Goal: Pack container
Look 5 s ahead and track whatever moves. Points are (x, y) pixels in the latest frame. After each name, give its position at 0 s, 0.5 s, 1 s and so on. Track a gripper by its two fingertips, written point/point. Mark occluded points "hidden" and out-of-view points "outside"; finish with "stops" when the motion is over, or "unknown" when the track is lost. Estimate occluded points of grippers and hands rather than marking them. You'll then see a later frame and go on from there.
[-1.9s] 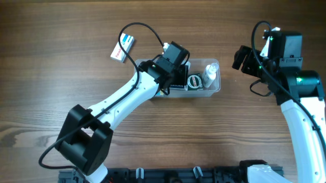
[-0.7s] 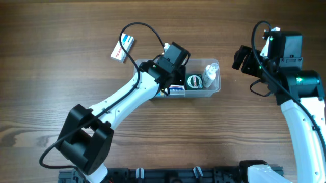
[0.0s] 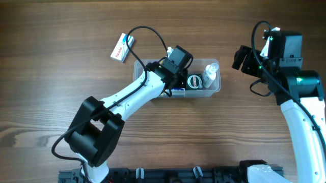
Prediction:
robot's left gripper: (178, 78)/(178, 78) (178, 80)/(178, 80) (178, 80)/(178, 80) (178, 80)/(178, 80) (178, 80)/(178, 80) (178, 80)/(178, 80) (162, 56)/(164, 56) (103, 36)/(129, 32) (84, 30)/(110, 30) (104, 42)/(124, 48) (112, 44)/(130, 51)

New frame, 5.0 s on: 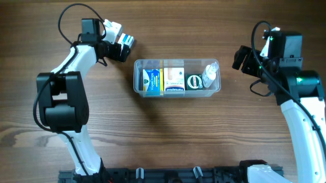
white Panadol box: (122, 48) (122, 48) (122, 48) (122, 48) (122, 48) (122, 48) (122, 48) (121, 46) (117, 36) (139, 37) (159, 63)
robot's left gripper: (112, 44)/(130, 51) (114, 44)/(132, 51) (115, 47)/(131, 53) (117, 49)/(130, 54) (115, 47)/(132, 54) (115, 47)/(132, 54) (118, 49)/(128, 53) (116, 47)/(125, 51) (110, 37)/(120, 41) (131, 37)/(141, 44) (151, 63)/(159, 73)

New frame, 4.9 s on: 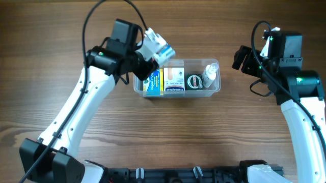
white Panadol box: (158, 59) (162, 75) (159, 76) (159, 76) (161, 78) (165, 79) stops
robot's left gripper: (150, 58)/(158, 68) (155, 70)/(160, 81) (159, 68)/(163, 80) (160, 68)/(164, 80) (164, 67)/(168, 79) (164, 64)/(170, 82) (167, 52)/(175, 69) (99, 43)/(120, 42) (81, 48)/(106, 42) stops

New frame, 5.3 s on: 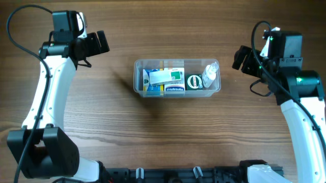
robot's right gripper: (237, 54)/(264, 62) (240, 53)/(268, 62) (263, 63)/(295, 71) (272, 105)/(305, 111) (256, 104)/(284, 108) (249, 88)/(273, 90) (240, 89)/(266, 89) (234, 91)/(260, 90) (231, 93)/(256, 93) stops

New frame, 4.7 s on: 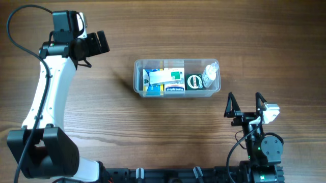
robot's left gripper: (81, 48)/(106, 42) (81, 48)/(105, 42) (57, 34)/(89, 28) (32, 55)/(72, 49) (55, 104)/(89, 101) (74, 112)/(102, 108) (70, 93)/(99, 91) (75, 93)/(103, 92) (80, 97)/(108, 96) stops

